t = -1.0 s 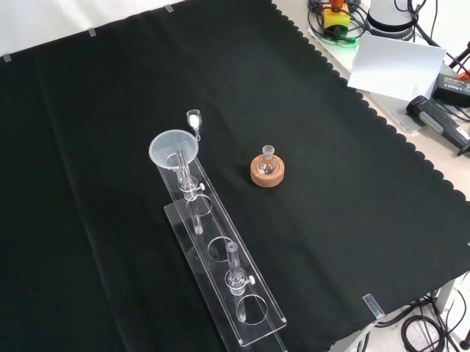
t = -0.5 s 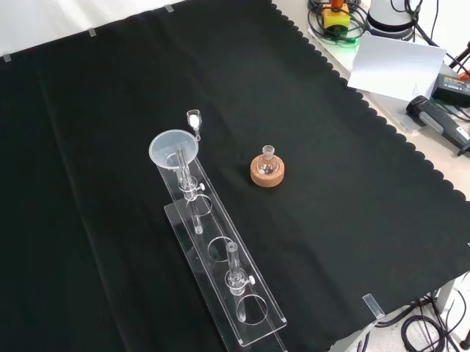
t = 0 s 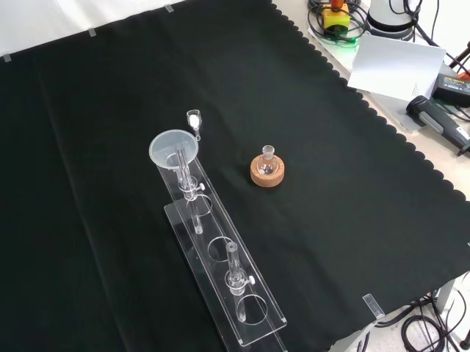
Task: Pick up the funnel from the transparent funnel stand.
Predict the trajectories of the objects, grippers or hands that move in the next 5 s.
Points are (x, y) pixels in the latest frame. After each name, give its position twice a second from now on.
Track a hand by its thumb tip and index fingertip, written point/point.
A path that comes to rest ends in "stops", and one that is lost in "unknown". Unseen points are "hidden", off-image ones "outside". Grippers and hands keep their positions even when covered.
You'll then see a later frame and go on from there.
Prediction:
white five-fingered robot hand: outside (263, 15)/(173, 0) (241, 44)/(150, 22) (223, 73)/(129, 57) (221, 92)/(128, 86) (225, 111)/(133, 106) (226, 130)/(136, 126) (225, 149)/(138, 146) (214, 153)/(130, 150) (212, 156)/(127, 155) (213, 160)/(133, 162)

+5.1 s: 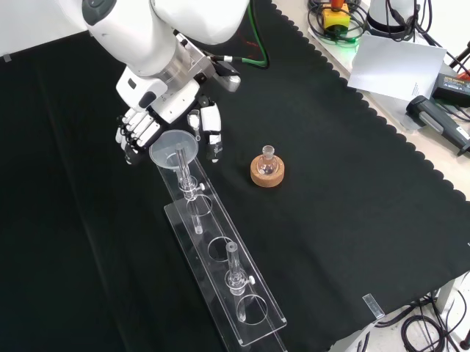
translucent plastic funnel: (174, 151) (174, 151) (175, 151) (178, 150) (178, 150) (178, 149) (176, 144) (169, 129) (161, 115) (159, 102) (160, 91)
white five-fingered robot hand: (214, 161)/(134, 164) (211, 157)/(134, 159) (210, 158)/(138, 163) (208, 157)/(143, 163) (207, 156)/(145, 163) (207, 156)/(144, 161) (204, 152)/(141, 153) (198, 135)/(133, 137) (191, 119)/(124, 121) (190, 106)/(122, 107) (192, 97)/(122, 96)

